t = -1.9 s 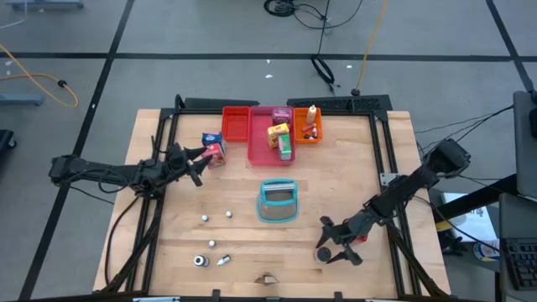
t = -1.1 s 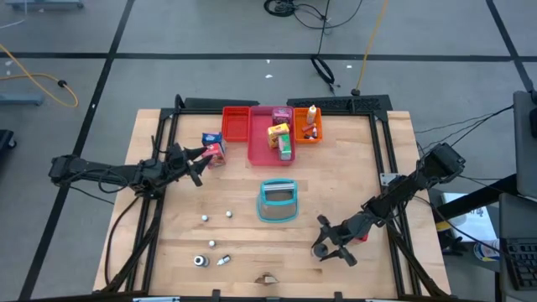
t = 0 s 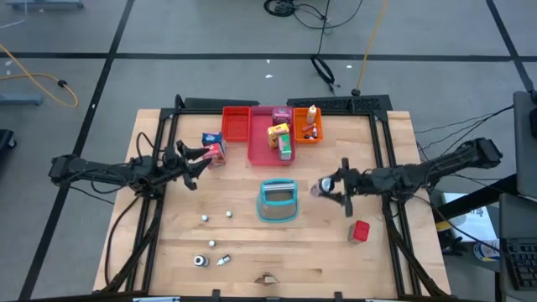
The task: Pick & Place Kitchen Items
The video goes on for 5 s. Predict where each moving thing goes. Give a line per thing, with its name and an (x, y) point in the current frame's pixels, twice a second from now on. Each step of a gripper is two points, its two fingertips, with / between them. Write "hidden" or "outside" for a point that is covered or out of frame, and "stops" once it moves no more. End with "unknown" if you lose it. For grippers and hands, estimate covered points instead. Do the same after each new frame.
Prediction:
pink bottle with black cap: (321, 187) (316, 153) (293, 139) (283, 138) (274, 138) (264, 137) (264, 138) (264, 138) (264, 140) stops
robot's left gripper: (210, 149)/(212, 158) (222, 147)/(226, 158) (243, 142)/(248, 154) (247, 138)/(251, 149) (250, 136)/(254, 146) (259, 137)/(262, 149) (261, 137)/(265, 149) (263, 134)/(267, 149) (268, 137)/(270, 151) (270, 139)/(272, 148) (264, 139)/(266, 147)
robot's right gripper: (319, 193)/(319, 182) (312, 157)/(314, 146) (288, 143)/(290, 132) (268, 143)/(269, 131) (258, 142)/(258, 130) (258, 142)/(259, 131) (258, 144)/(259, 132) (258, 145)/(259, 133) stops

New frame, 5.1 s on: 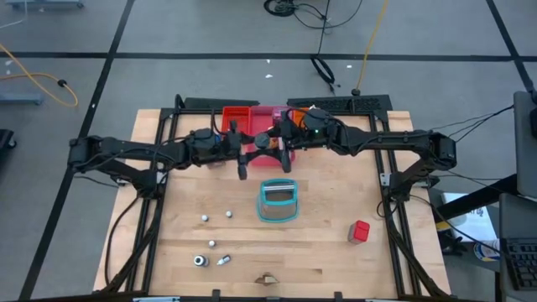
pink bottle with black cap: (262, 143) (244, 128) (235, 115) (232, 107) (224, 104) (223, 105) (227, 103) (230, 99) (231, 100) (230, 103) (230, 107)
robot's left gripper: (263, 138)/(265, 147) (242, 124)/(247, 131) (234, 109)/(239, 115) (232, 103)/(237, 108) (223, 101)/(228, 106) (224, 102)/(228, 107) (228, 100)/(232, 105) (231, 98)/(235, 102) (230, 97)/(233, 101) (231, 102)/(234, 106) (230, 103)/(233, 106)
robot's right gripper: (260, 148)/(261, 135) (267, 140)/(269, 128) (273, 149)/(275, 137) (273, 167)/(274, 155) (273, 178)/(273, 166) (271, 168)/(272, 156) (282, 154)/(284, 143) stops

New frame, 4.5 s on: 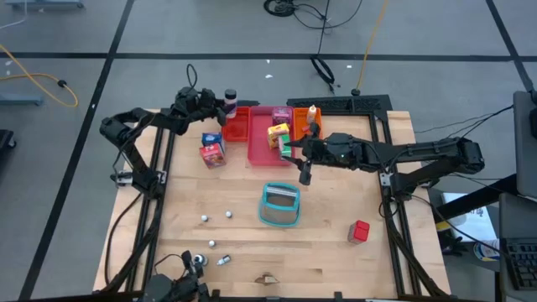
pink bottle with black cap: (230, 103) (230, 107) (231, 112) (231, 117) stops
robot's left gripper: (231, 102)/(234, 106) (230, 103)/(233, 106) (229, 102)/(235, 108) (229, 101)/(235, 108) (231, 98)/(236, 105) (218, 118)/(224, 126) (213, 152)/(216, 162) (215, 186)/(214, 199) (210, 219)/(205, 233) (206, 240)/(200, 254) (205, 251)/(198, 265)

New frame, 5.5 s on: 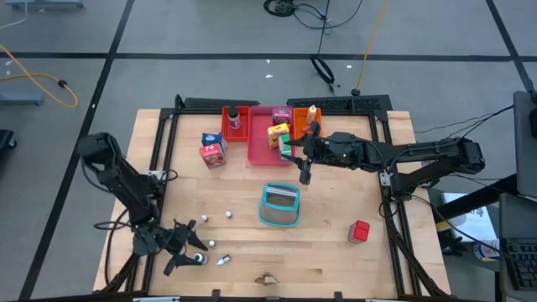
blue bottle with white top: (201, 258) (201, 258) (203, 248) (206, 236) (217, 208) (235, 179) (259, 156) (277, 154) (278, 154) (276, 153) (283, 151)
robot's left gripper: (207, 252)/(201, 265) (209, 254)/(203, 266) (207, 258)/(204, 265) (211, 240)/(207, 247) (222, 200)/(221, 208) (240, 170)/(240, 179) (267, 150)/(268, 158) (286, 148)/(286, 156) (287, 149)/(287, 158) (285, 148)/(285, 157) (272, 140)/(273, 149)
robot's right gripper: (282, 154)/(284, 144) (282, 154)/(284, 144) (282, 154)/(284, 144) (282, 155)/(284, 144) (282, 155)/(285, 145) (282, 161)/(283, 150) (281, 161)/(282, 151) (280, 160)/(281, 149) (273, 162)/(274, 152) (274, 158)/(275, 152) (278, 155)/(279, 150)

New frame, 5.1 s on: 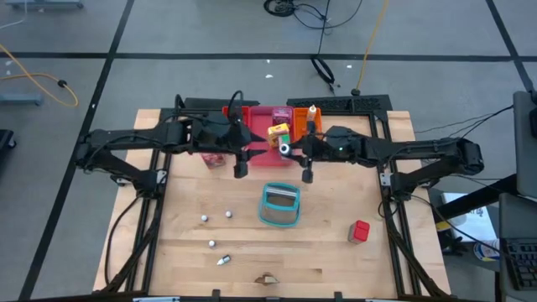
blue bottle with white top: (284, 151) (304, 135) (316, 126) (312, 125) (307, 126) (302, 128) stops
robot's left gripper: (266, 139)/(267, 149) (256, 143)/(258, 152) (256, 151)/(258, 160) (256, 158)/(258, 166) (257, 158)/(258, 166) (257, 158)/(258, 166) (257, 158)/(258, 166) (255, 159)/(256, 167) (239, 185)/(241, 193) (230, 206)/(232, 214) (229, 209)/(230, 216)
robot's right gripper: (282, 154)/(283, 149) (302, 134)/(304, 129) (312, 126)/(315, 122) (309, 123)/(312, 120) (300, 126)/(303, 123) (295, 128)/(299, 125) (292, 131)/(299, 125) (297, 121)/(304, 114) (307, 122)/(314, 114) stops

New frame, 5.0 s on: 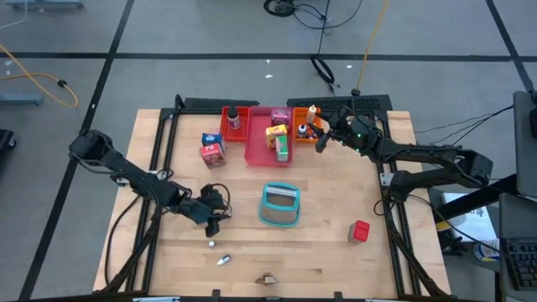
small white-capped vial: (229, 215) (229, 215) (229, 215) (231, 209) (241, 180) (251, 152) (274, 138) (300, 128) stops
robot's left gripper: (229, 209)/(230, 216) (231, 210)/(232, 217) (233, 212)/(234, 217) (235, 213)/(236, 215) (231, 182)/(231, 184) (253, 150)/(253, 153) (282, 130)/(282, 132) (299, 126)/(299, 129) (303, 125)/(303, 128) stops
robot's right gripper: (308, 123)/(314, 114) (308, 123)/(314, 114) (308, 123)/(314, 114) (308, 123)/(314, 115) (308, 124)/(314, 115) (305, 127)/(311, 118) (302, 130)/(307, 120) (301, 132)/(305, 121) (299, 135)/(303, 125) (296, 137)/(298, 131) (297, 135)/(298, 132)

